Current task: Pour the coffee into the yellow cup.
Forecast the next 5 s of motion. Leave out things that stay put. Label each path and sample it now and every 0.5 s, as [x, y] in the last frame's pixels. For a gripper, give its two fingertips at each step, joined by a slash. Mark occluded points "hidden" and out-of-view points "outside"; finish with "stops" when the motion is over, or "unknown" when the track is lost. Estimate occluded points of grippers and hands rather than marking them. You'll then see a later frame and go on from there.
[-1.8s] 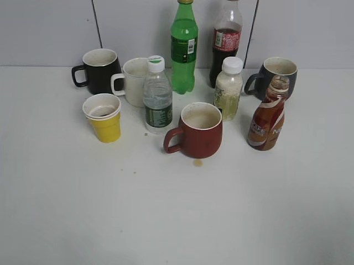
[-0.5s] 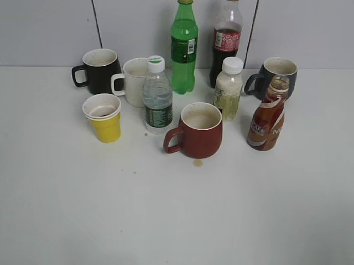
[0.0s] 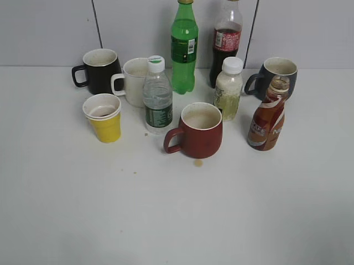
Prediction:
yellow paper cup: [103, 118] [103, 118] [103, 118] [103, 118] [105, 117] [107, 116] [108, 114] [106, 108] [102, 102] [106, 104] [130, 116]
robot's left gripper: outside outside outside [18, 74]/[35, 78] [48, 118]/[73, 128] [87, 115]/[106, 128] [112, 110]/[129, 124] [115, 109]/[130, 119] [113, 97]/[127, 108] [112, 98]/[125, 112] [145, 114]/[156, 131]
robot's right gripper: outside outside outside [284, 73]/[319, 64] [267, 117]/[298, 108] [265, 138]/[294, 130] [268, 137]/[298, 129] [268, 140]/[298, 133] [261, 133]/[289, 127] [250, 126]/[277, 121] [247, 121]/[270, 119]

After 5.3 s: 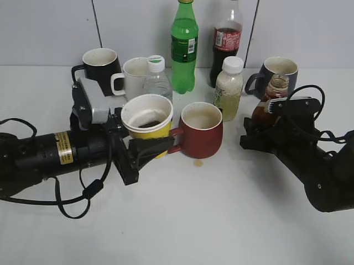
yellow paper cup: [149, 125] [165, 137] [179, 131] [190, 122] [190, 122] [190, 128] [189, 130] [190, 130] [190, 132] [186, 132] [186, 131]
brown coffee bottle: [267, 114] [259, 71] [240, 62] [222, 61] [220, 60] [219, 59] [218, 60] stops
robot's left gripper: [162, 123]/[173, 141] [177, 134]/[188, 153] [191, 134]/[202, 153] [202, 126]/[212, 145] [201, 121]/[211, 143] [198, 129]/[208, 151] [199, 129]/[208, 151] [199, 129]/[209, 151] [200, 132]/[209, 155] [196, 132]/[205, 155] [196, 131]/[204, 154]
robot's right gripper: [247, 122]/[271, 119] [242, 84]/[267, 68] [215, 72]/[232, 44] [207, 71]/[215, 40] [209, 68]/[216, 36] [209, 66]/[215, 35] [210, 63]/[213, 32] [210, 63]/[213, 32] [211, 61]/[213, 30] stops

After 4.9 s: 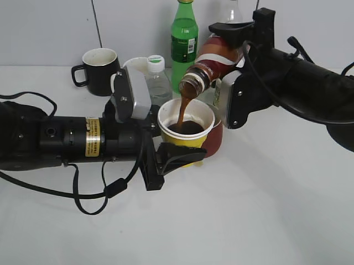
yellow paper cup: [186, 131] [186, 131] [186, 131] [186, 124] [168, 110] [133, 102] [117, 108] [115, 116] [113, 122] stops
brown coffee bottle: [215, 60] [215, 61] [215, 59] [220, 51] [238, 37] [267, 53] [291, 98] [283, 106] [276, 112] [273, 113] [269, 113]
robot's left gripper: [196, 131]/[204, 154] [196, 131]/[204, 154] [197, 130]/[205, 153] [199, 125]/[208, 148] [187, 112]/[197, 132] [141, 99]/[153, 114] [125, 107]/[139, 118] [121, 117]/[136, 127] [122, 121]/[136, 129] [122, 121]/[137, 131] [117, 122]/[136, 133]
robot's right gripper: [211, 58]/[213, 28] [211, 58]/[212, 28] [211, 57]/[212, 27] [212, 55]/[217, 23] [220, 41]/[241, 12] [249, 72]/[277, 61] [268, 122]/[295, 116] [259, 123]/[284, 119] stops

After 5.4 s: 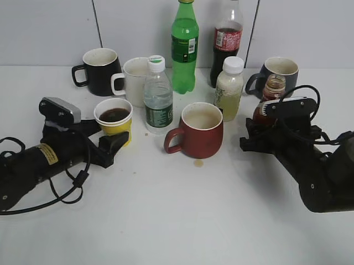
robot's left gripper: [108, 125]/[129, 135] [103, 130]/[124, 141] [86, 128]/[109, 137] [67, 120]/[94, 129] [50, 136]/[79, 144] outside outside stops
robot's right gripper: [250, 122]/[274, 118] [249, 122]/[273, 119] [252, 122]/[280, 119] [257, 130]/[287, 127] [260, 152]/[291, 150] [296, 175]/[330, 164] outside outside outside outside outside

